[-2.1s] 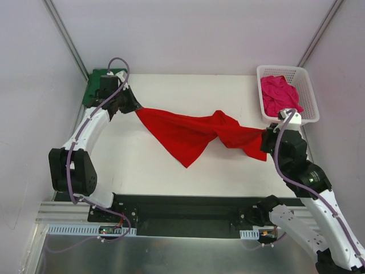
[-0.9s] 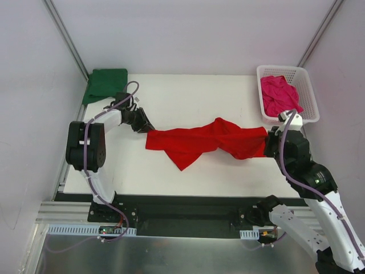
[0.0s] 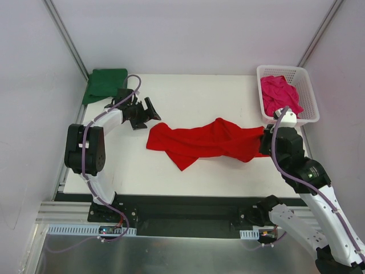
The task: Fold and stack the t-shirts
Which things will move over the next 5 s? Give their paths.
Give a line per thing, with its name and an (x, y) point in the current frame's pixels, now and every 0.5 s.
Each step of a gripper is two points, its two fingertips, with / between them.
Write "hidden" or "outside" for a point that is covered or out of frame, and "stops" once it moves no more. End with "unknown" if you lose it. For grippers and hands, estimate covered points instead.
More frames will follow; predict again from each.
red t-shirt: (206, 142) (206, 142) (206, 142) (206, 141) (204, 137) (202, 132) (206, 137) (208, 151) (209, 161) (230, 159) (218, 174)
robot's left gripper: (148, 126)/(161, 119) (151, 128)/(157, 124) (151, 129)/(157, 126) (154, 128)/(154, 128) (146, 106)/(146, 106) (131, 102)/(132, 102) (114, 89)/(114, 89) (99, 104)/(99, 104) (90, 109)/(90, 109) (94, 106)/(94, 106) (73, 124)/(74, 124)
robot's right gripper: (262, 137)/(262, 137) (262, 137)/(262, 137) (263, 137)/(263, 137) (263, 137)/(263, 137) (266, 133)/(266, 133) (290, 115)/(290, 115) (304, 105)/(304, 105) (330, 121)/(330, 121) (354, 124)/(354, 124) outside outside

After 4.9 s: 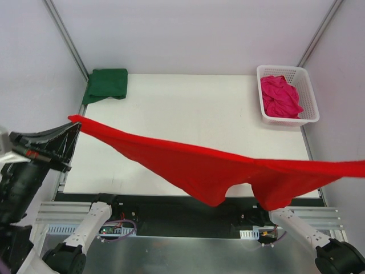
red t-shirt: (220, 169) (208, 210) (186, 172) (189, 151) (202, 136) (218, 128) (205, 156) (202, 145) (194, 162) (198, 179) (193, 163)
robot's left gripper: (78, 118)/(79, 118) (56, 127)/(56, 128) (114, 89)/(115, 89) (131, 95)/(132, 95) (130, 92)/(131, 92) (96, 75)/(97, 75) (76, 97)/(77, 97) (96, 80)/(97, 80) (36, 131)/(37, 132) (102, 80)/(103, 80) (133, 98)/(133, 98)
robot's right gripper: outside outside (250, 80)/(250, 80) (249, 82)/(249, 82) (260, 79)/(260, 79) (359, 92)/(359, 92) outside (328, 82)/(328, 82) outside (306, 81)/(306, 81) (255, 90)/(255, 90)

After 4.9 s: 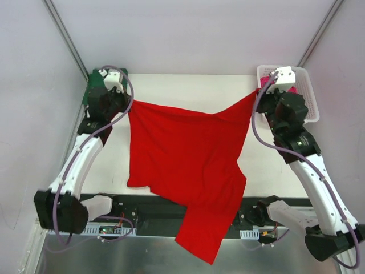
red t-shirt: (192, 162) (195, 165) (194, 162) (193, 153) (193, 147) stops
robot's left gripper: (130, 96)/(131, 96) (139, 101)/(140, 101) (144, 98)/(144, 98) (141, 90)/(142, 90) (141, 89)/(141, 90) (135, 85)/(143, 87) (126, 83)/(143, 86) (133, 91)/(151, 91) (150, 135)/(168, 136) (152, 143)/(167, 145) (166, 138)/(169, 138)
robot's right gripper: (258, 90)/(258, 90) (242, 98)/(242, 98) (250, 91)/(250, 91) (248, 86)/(248, 86) (247, 81)/(247, 81) (246, 79)/(248, 79) (242, 78)/(259, 77) (243, 95)/(262, 98) (241, 134)/(253, 137) (240, 155)/(240, 155) (226, 149)/(226, 149)

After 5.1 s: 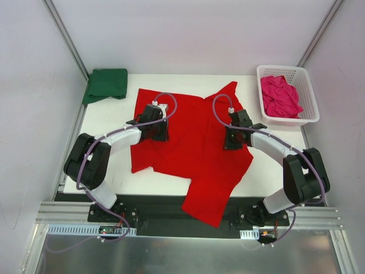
red t-shirt: (193, 144) (193, 144) (193, 143) (193, 141) (194, 137) (194, 136) (194, 136) (194, 136) (193, 135) (190, 132) (190, 131)
robot's left gripper: (165, 138)/(169, 138) (164, 136)/(167, 136) (162, 136)/(165, 137) (160, 136)/(163, 137) (159, 136)/(162, 137) (158, 129)/(162, 129) (157, 132)/(160, 132) (161, 136)/(163, 137) (157, 131)/(159, 131) (153, 127)/(155, 127) (154, 125)/(157, 125)
robot's right gripper: (224, 149)/(224, 149) (224, 143)/(224, 143) (221, 144)/(221, 144) (221, 139)/(221, 139) (223, 128)/(223, 128) (230, 125)/(230, 125) (224, 150)/(224, 150) (222, 152)/(222, 152) (218, 144)/(218, 144) (224, 139)/(224, 139) (225, 135)/(225, 135)

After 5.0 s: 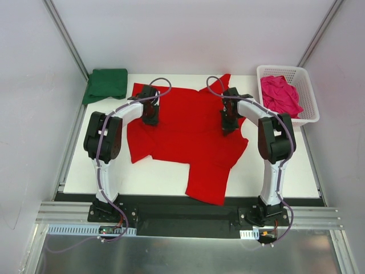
robot's left gripper: (154, 125)/(157, 125) (155, 122)/(158, 123) (155, 119)/(160, 120) (156, 137)/(161, 137) (153, 146)/(155, 146) (140, 158)/(156, 154) (132, 164)/(146, 159) (135, 165)/(146, 161) (138, 160)/(144, 157) (142, 157)/(143, 157) (144, 156)/(144, 155)
robot's right gripper: (225, 135)/(225, 135) (227, 126)/(227, 126) (231, 123)/(231, 123) (229, 137)/(229, 137) (227, 140)/(227, 140) (225, 141)/(225, 141) (225, 142)/(225, 142) (227, 140)/(227, 140) (228, 142)/(228, 142) (230, 147)/(231, 147) (229, 170)/(236, 171)

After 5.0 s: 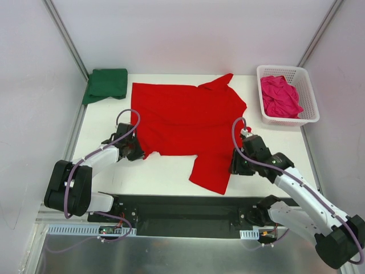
robot's left gripper: (144, 156)/(144, 155) (145, 155)/(146, 155) (145, 155)/(146, 155) (145, 155)/(145, 155) (144, 154)/(145, 154) (144, 153)/(145, 153) (141, 143)/(141, 143) (133, 146)/(134, 145) (128, 149)/(128, 149) (124, 150)/(124, 150) (122, 151)/(122, 150)
robot's right gripper: (229, 171)/(236, 171) (228, 187)/(235, 189) (219, 189)/(227, 191) (218, 188)/(226, 190) (223, 189)/(223, 189) (223, 182)/(223, 182) (237, 170)/(237, 170) (250, 166)/(250, 166) (256, 162)/(256, 162) (263, 158)/(263, 158) (260, 152)/(260, 152)

